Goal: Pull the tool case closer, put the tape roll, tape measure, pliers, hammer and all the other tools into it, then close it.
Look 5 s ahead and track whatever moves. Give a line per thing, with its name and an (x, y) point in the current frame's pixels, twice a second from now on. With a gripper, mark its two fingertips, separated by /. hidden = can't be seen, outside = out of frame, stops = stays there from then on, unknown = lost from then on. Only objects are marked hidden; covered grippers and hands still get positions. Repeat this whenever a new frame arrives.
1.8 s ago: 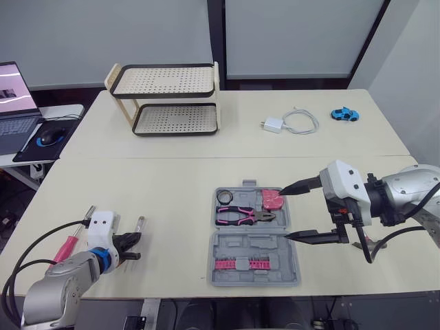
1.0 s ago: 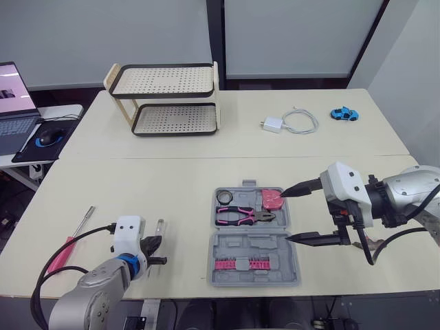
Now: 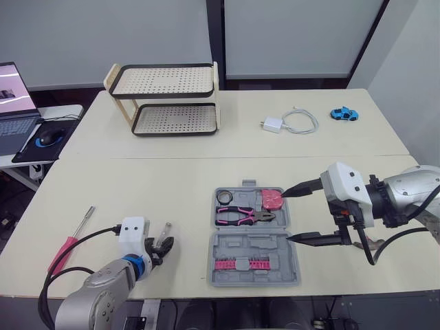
left gripper: (153, 238)/(173, 238) (137, 239)/(167, 239) (132, 228)/(158, 236) (126, 218)/(149, 234) (121, 208)/(140, 232) (139, 210)/(136, 235) (157, 212)/(133, 239) (160, 226)/(137, 243) (163, 241)/(141, 248) (166, 256)/(146, 253) (160, 251)/(153, 250)
right gripper: (280, 196)/(286, 239) (282, 196)/(287, 238) (280, 195)/(285, 238) (279, 195)/(282, 237) (278, 195)/(280, 237) (272, 202)/(274, 246) (267, 209)/(268, 254) (263, 212)/(266, 257) (259, 214)/(264, 259) stops

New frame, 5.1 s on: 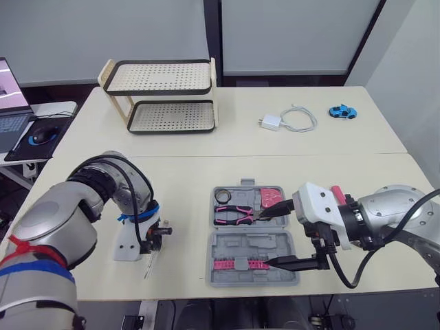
clear tester screwdriver: (157, 248) (161, 244) (163, 240) (158, 233) (157, 239) (155, 244) (160, 247) (163, 248) (165, 247) (166, 247) (185, 238)
left gripper: (159, 250)/(154, 250) (165, 243)/(163, 246) (168, 236)/(169, 241) (159, 230)/(163, 234) (158, 233)/(161, 236) (156, 236)/(160, 238) (138, 241)/(158, 249) (136, 243)/(161, 252) (144, 243)/(168, 250) (151, 242)/(175, 248) (175, 234)/(190, 241)
right gripper: (259, 216)/(264, 263) (259, 219)/(264, 266) (259, 220)/(264, 267) (260, 218)/(264, 264) (258, 216)/(262, 261) (255, 214)/(260, 257) (257, 211)/(261, 255) (257, 210)/(261, 255) (257, 212)/(260, 256) (256, 213)/(258, 257) (280, 219)/(280, 262)

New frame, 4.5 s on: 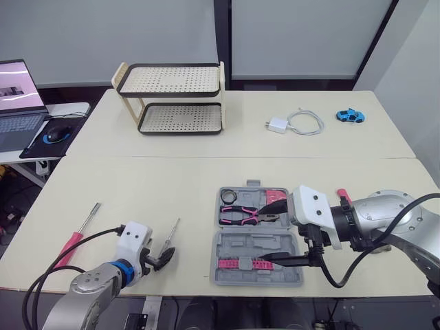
clear tester screwdriver: (166, 247) (185, 238) (203, 230) (219, 226) (229, 230) (239, 234) (245, 237) stops
left gripper: (151, 242)/(175, 248) (175, 234)/(190, 241) (199, 226)/(205, 234) (218, 223)/(219, 231) (230, 227)/(230, 234) (242, 231)/(241, 237) (249, 234)/(248, 241) stops
right gripper: (256, 213)/(258, 257) (280, 219)/(280, 262) (303, 225)/(301, 267) (316, 229)/(313, 270) (314, 228)/(311, 269) (312, 227)/(308, 267) (311, 227)/(306, 266) (311, 225)/(305, 265) (309, 228)/(304, 267) stops

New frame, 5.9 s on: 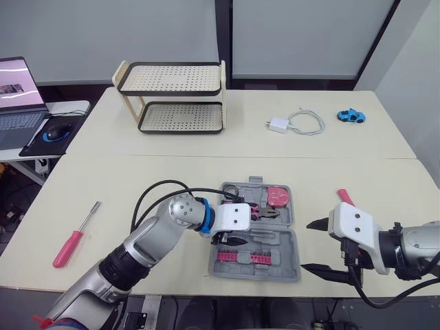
left gripper: (252, 220)/(248, 242) (248, 229)/(247, 234) (244, 232)/(244, 235) (246, 230)/(245, 234) (244, 229)/(244, 232) (230, 217)/(230, 220) (175, 200)/(175, 203) (74, 202)/(76, 208) (26, 229)/(40, 250) (23, 241)/(41, 267) (113, 223)/(119, 257)
right gripper: (306, 227)/(300, 265) (306, 224)/(300, 262) (306, 224)/(300, 262) (306, 224)/(300, 261) (306, 223)/(299, 261) (305, 216)/(298, 254) (326, 201)/(312, 234) (399, 210)/(374, 234) (419, 223)/(405, 254) (428, 231)/(417, 264) (425, 234)/(410, 264)

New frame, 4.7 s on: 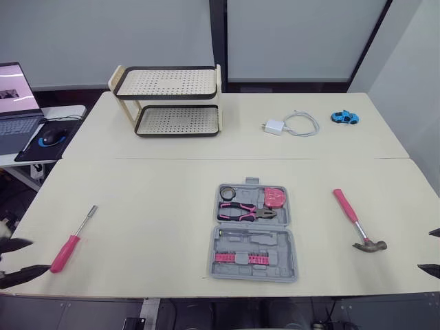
pink-handled hammer: (355, 222) (355, 222) (355, 222) (355, 222) (355, 222) (355, 222) (355, 222) (349, 218) (313, 225) (271, 242) (258, 246)
left gripper: (34, 242)/(52, 266) (166, 210)/(164, 251) (207, 207)/(201, 248) (223, 210)/(217, 253) (230, 207)/(224, 249) (234, 204)/(229, 245) (236, 203)/(231, 245) (210, 213)/(204, 253) (192, 227)/(185, 266) (190, 232)/(181, 272) (190, 232)/(181, 272)
right gripper: (428, 233)/(417, 265) (423, 235)/(406, 263) (395, 221)/(369, 236) (375, 221)/(351, 232) (369, 221)/(344, 229) (370, 222)/(345, 230) (364, 225)/(355, 230) (359, 220)/(355, 225) (326, 224)/(323, 230) (283, 239)/(282, 245) (267, 243)/(266, 248)

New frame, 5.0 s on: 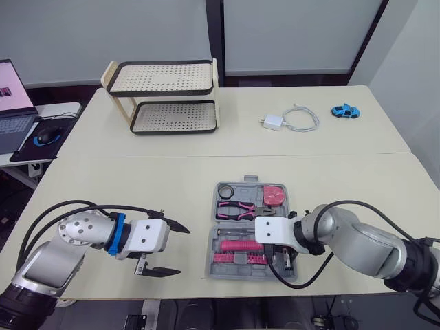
pink-handled hammer: (258, 246) (250, 246) stops
left gripper: (190, 232)/(181, 272) (192, 234)/(184, 273) (194, 232)/(186, 271) (193, 230)/(186, 269) (191, 229)/(185, 267) (191, 229)/(186, 267) (192, 228)/(186, 267) (176, 225)/(175, 261) (87, 212)/(102, 238) (21, 224)/(41, 248) (1, 234)/(21, 260)
right gripper: (267, 243)/(266, 248) (258, 243)/(257, 249) (258, 236)/(257, 247) (255, 229)/(255, 240) (255, 234)/(255, 237) (252, 237)/(252, 240) (248, 241)/(248, 244) (262, 235)/(262, 239) (344, 226)/(342, 234) (393, 222)/(391, 248) (399, 216)/(398, 253)

